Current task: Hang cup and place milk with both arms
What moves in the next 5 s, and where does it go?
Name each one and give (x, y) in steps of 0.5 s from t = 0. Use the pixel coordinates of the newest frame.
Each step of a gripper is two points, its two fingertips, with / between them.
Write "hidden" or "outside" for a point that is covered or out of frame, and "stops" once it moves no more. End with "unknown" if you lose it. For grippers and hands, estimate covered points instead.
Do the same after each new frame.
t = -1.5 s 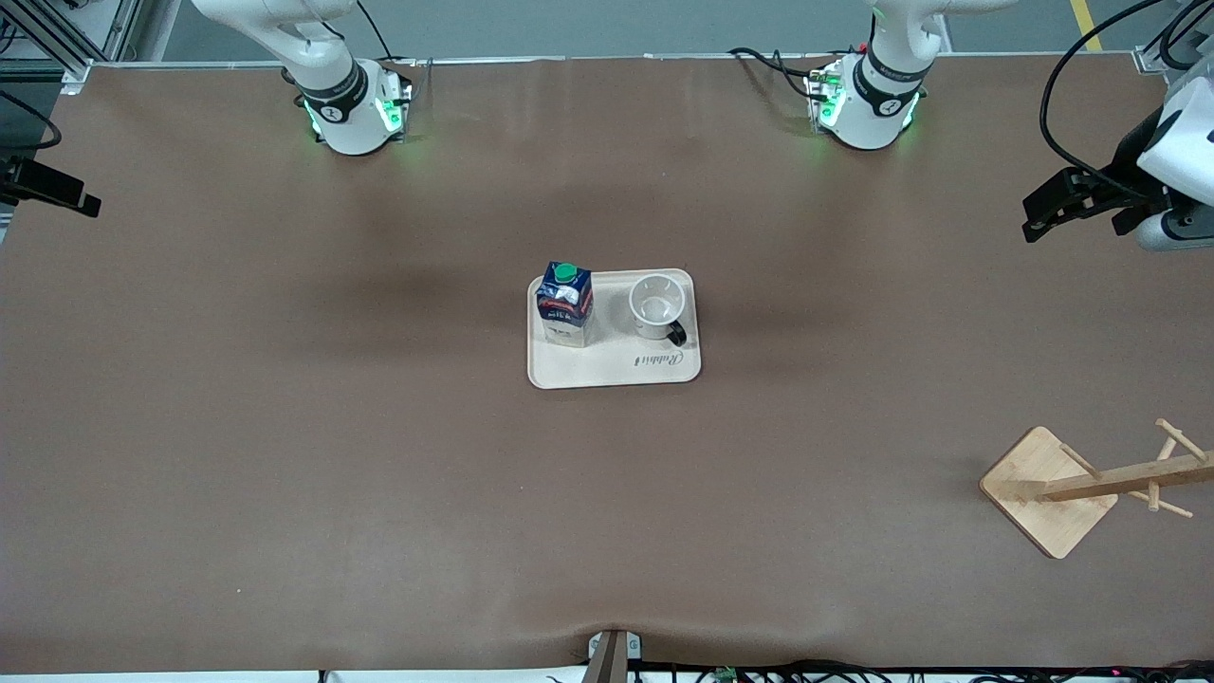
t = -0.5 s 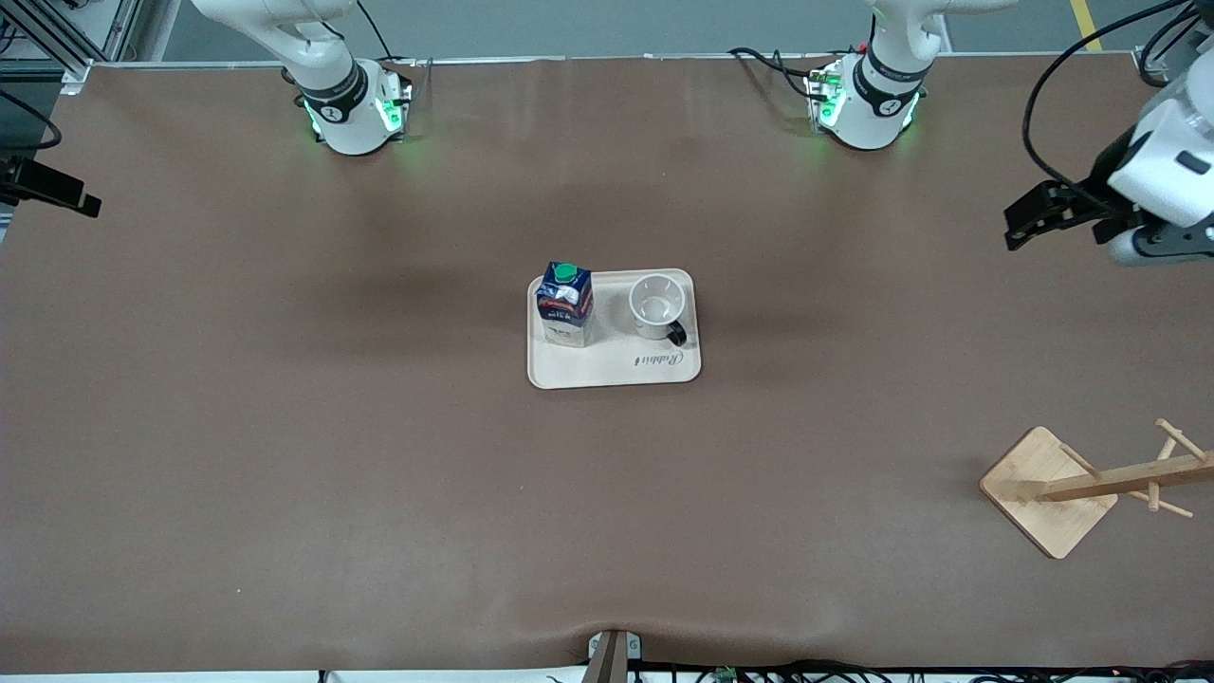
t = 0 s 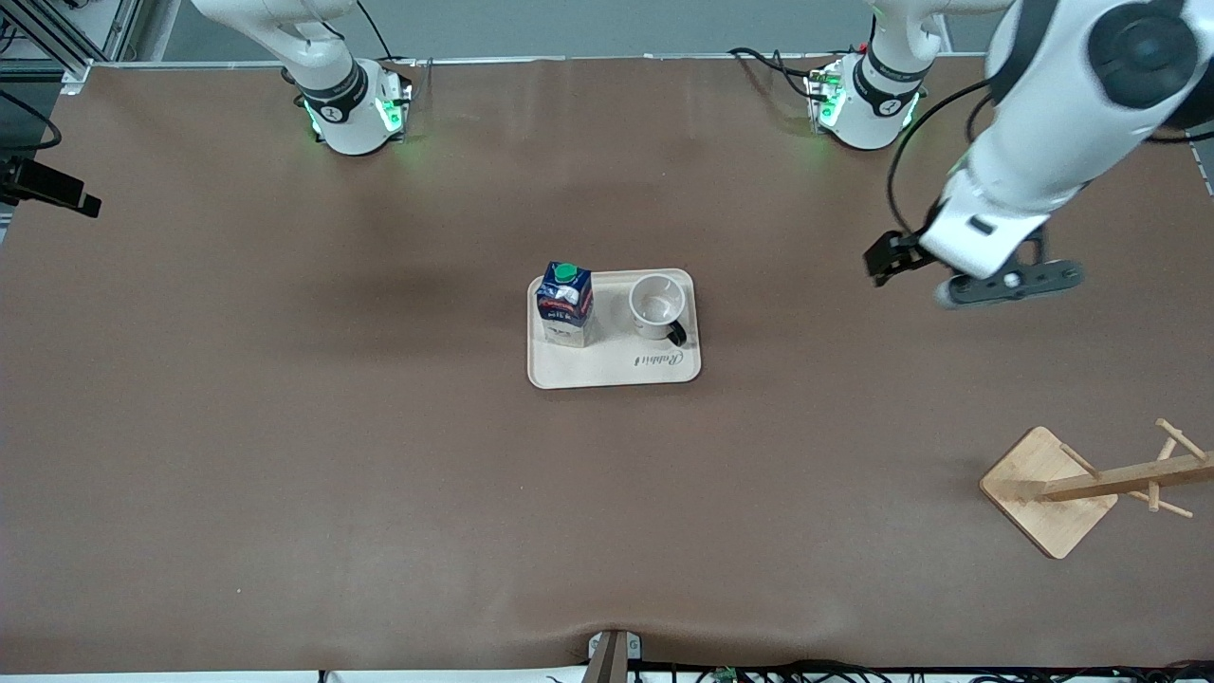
white smiley mug: (658, 307) (658, 307) (658, 307) (658, 307) (658, 307) (658, 309) (662, 319) (706, 333) (803, 350) (915, 357) (1010, 349)
robot's left gripper: (884, 277)/(954, 266) (786, 316)/(845, 310) (711, 322)/(763, 311) (682, 318)/(728, 303) (666, 310)/(709, 294) (659, 298)/(692, 285) (676, 306)/(678, 305) (722, 327)/(725, 326) (827, 342)/(830, 341) (946, 353)/(949, 353) (1040, 352)/(1044, 352)
robot's right gripper: (23, 198)/(97, 208) (23, 198)/(97, 209) (23, 198)/(98, 209) (37, 209)/(110, 219) (48, 225)/(120, 235) (43, 254)/(115, 265) (70, 279)/(138, 289) (220, 285)/(282, 307) (366, 281)/(423, 297) (501, 290)/(553, 308) (541, 279)/(590, 300)

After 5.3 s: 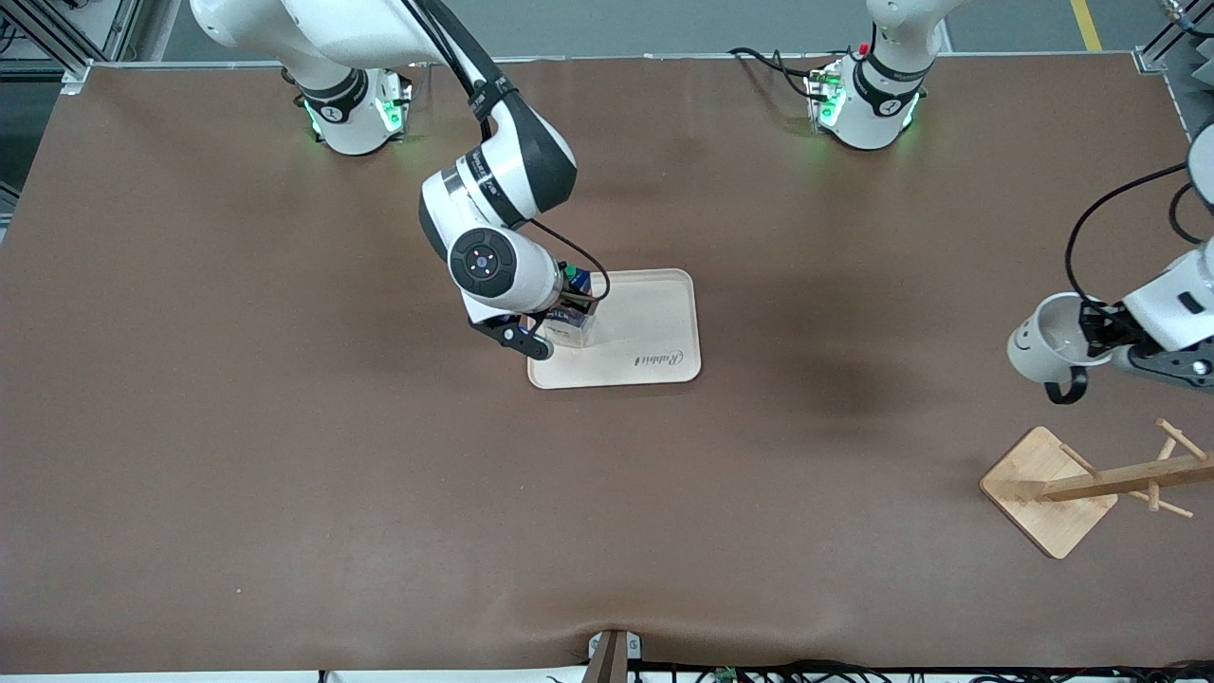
blue and white milk carton: (565, 304) (522, 305) (395, 305) (264, 332) (225, 350) (215, 357) (216, 355) (220, 351) (215, 357) (210, 364) (209, 366)
white smiley mug: (1057, 343) (1110, 352) (1137, 362) (1135, 367) (1134, 372) (1139, 381) (1143, 385) (1147, 387) (1141, 415) (1133, 445) (1132, 453)
robot's left gripper: (1094, 349)/(1097, 350) (1151, 359)/(1155, 361) (1176, 372)/(1180, 373) (1168, 375)/(1172, 376) (1164, 376)/(1168, 378) (1172, 389)/(1176, 390) (1174, 392)/(1177, 394) (1179, 392)/(1183, 394) (1163, 382)/outside (1160, 337)/outside (1142, 299)/outside
robot's right gripper: (542, 281)/(582, 300) (511, 285)/(545, 308) (350, 286)/(386, 301) (201, 318)/(237, 325) (178, 339)/(211, 344) (170, 337)/(202, 343) (170, 330)/(205, 340) (171, 324)/(222, 338) (169, 326)/(220, 339) (163, 334)/(214, 348) (159, 334)/(213, 342)

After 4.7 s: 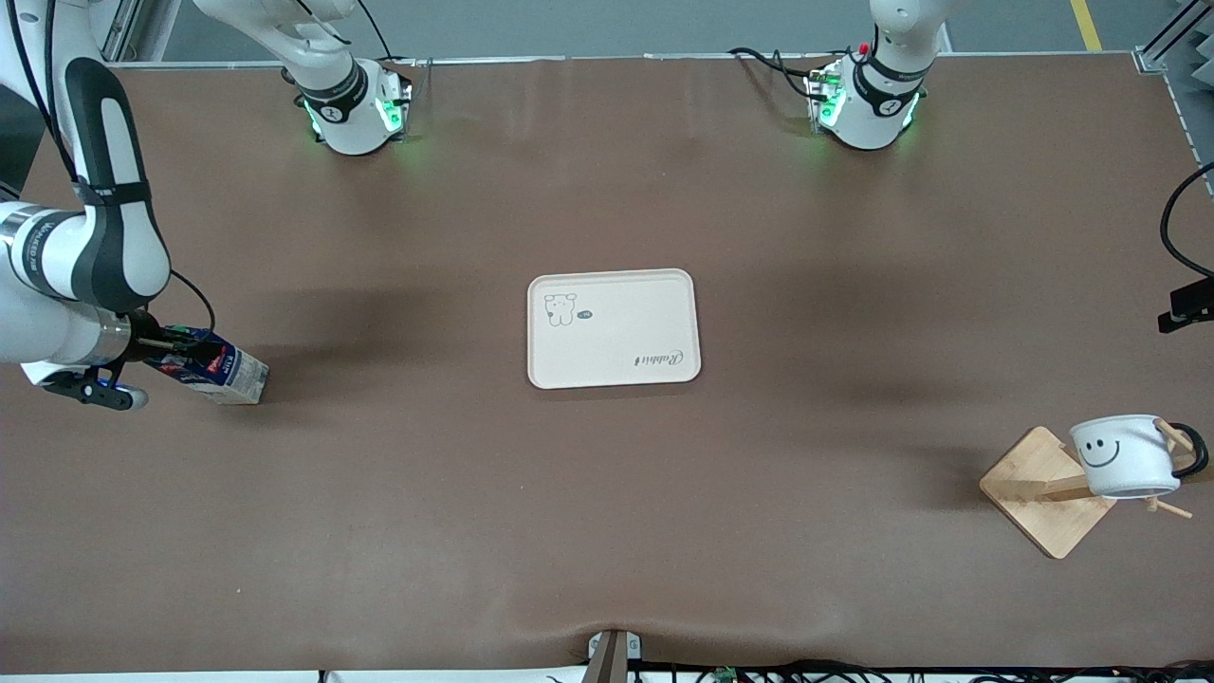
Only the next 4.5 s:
robot's left gripper: (1163, 324)/outside (1136, 291)/outside (1094, 286)/(1181, 289) (1057, 250)/(1141, 254) (1035, 210)/(1114, 209) (1041, 212)/(1121, 210) (1047, 225)/(1127, 223) (1045, 235)/(1124, 232) (1053, 231)/(1133, 229) (1055, 229)/(1136, 226)
robot's right gripper: (164, 335)/(215, 348) (147, 324)/(203, 325) (95, 327)/(159, 326) (49, 304)/(119, 305) outside/(61, 248) outside/(46, 208) outside/(65, 212) outside/(60, 211) outside/(63, 209) outside/(73, 207)

